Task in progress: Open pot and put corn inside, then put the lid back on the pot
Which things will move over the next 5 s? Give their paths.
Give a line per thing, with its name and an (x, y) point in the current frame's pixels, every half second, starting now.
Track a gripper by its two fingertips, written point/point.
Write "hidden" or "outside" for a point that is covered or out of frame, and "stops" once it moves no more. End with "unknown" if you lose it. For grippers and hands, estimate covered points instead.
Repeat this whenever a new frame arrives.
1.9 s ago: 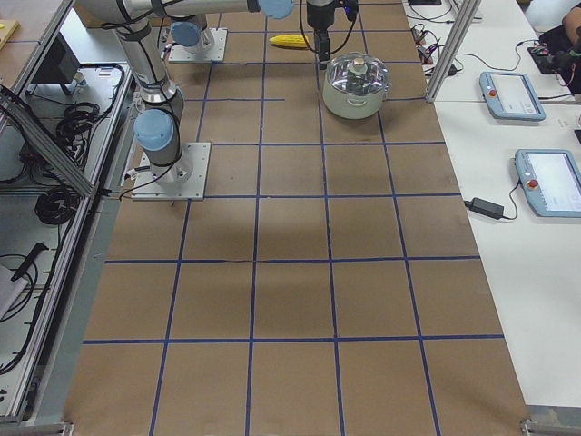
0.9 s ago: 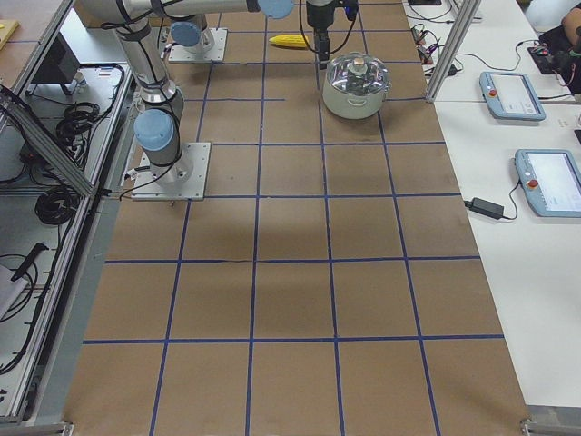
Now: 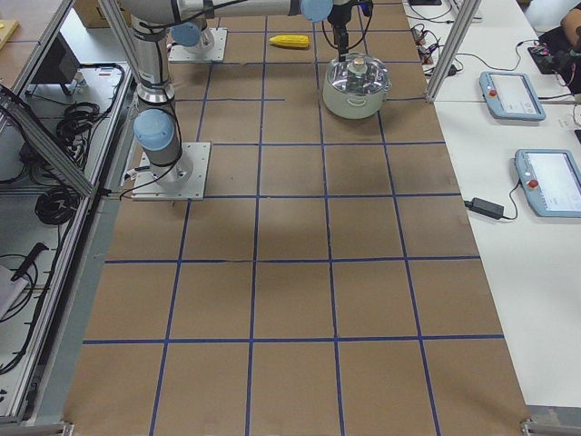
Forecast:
glass pot lid: (358, 74) (358, 74) (358, 74) (358, 74) (358, 74) (358, 74) (358, 74) (359, 72) (361, 69) (368, 66) (374, 62)
robot's left gripper: outside outside outside outside outside outside outside outside outside outside (308, 5)/(307, 15)
robot's right gripper: (340, 46)/(344, 62) (352, 51)/(358, 66) (354, 54)/(361, 68) (354, 56)/(359, 70) (358, 57)/(362, 71) (362, 60)/(365, 73) (361, 61)/(364, 73) (360, 65)/(362, 72) (365, 58)/(367, 65) (376, 46)/(379, 54) (383, 48)/(387, 57)

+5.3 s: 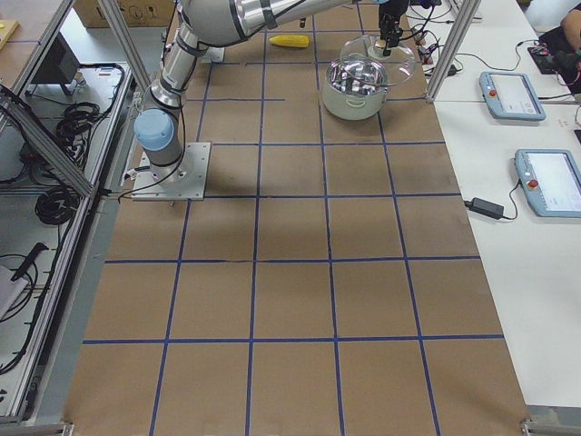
yellow corn cob: (290, 41) (290, 41) (291, 39) (299, 31) (319, 29) (339, 27) (346, 40) (351, 57) (353, 69) (354, 75) (354, 82)
robot's left gripper: (303, 20)/(301, 30) (298, 34)/(295, 43) (296, 38)/(295, 44) (305, 29)/(305, 32) (331, 18)/(331, 20) (355, 30)/(355, 33) (362, 44)/(362, 46) (363, 59)/(363, 62) (362, 60)/(363, 66) (362, 44)/(364, 53) (344, 8)/(346, 17)

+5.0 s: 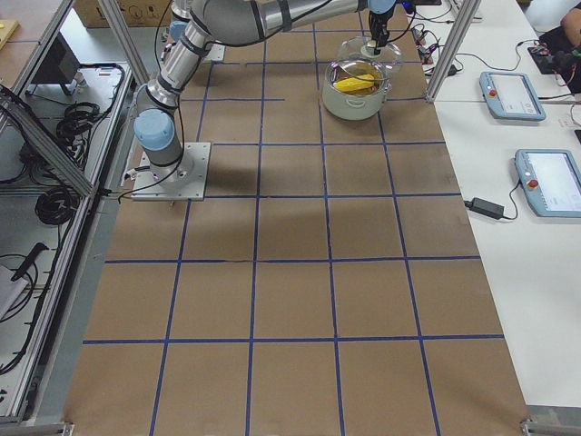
glass pot lid: (369, 60) (364, 66) (358, 73) stops
robot's left gripper: (342, 5)/(344, 15) outside outside outside stops
robot's right gripper: (376, 46)/(379, 54) (365, 56)/(367, 63) (362, 62)/(364, 69) stops

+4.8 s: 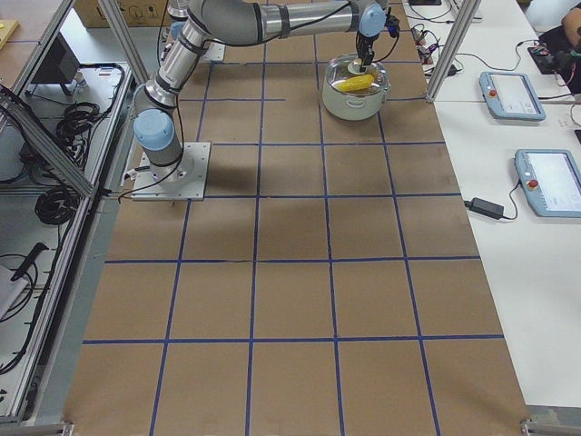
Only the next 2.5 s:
robot's right gripper: (360, 65)/(362, 72) (367, 57)/(370, 69) (374, 42)/(379, 57) (352, 45)/(353, 61) (346, 46)/(348, 64) (316, 53)/(317, 71)

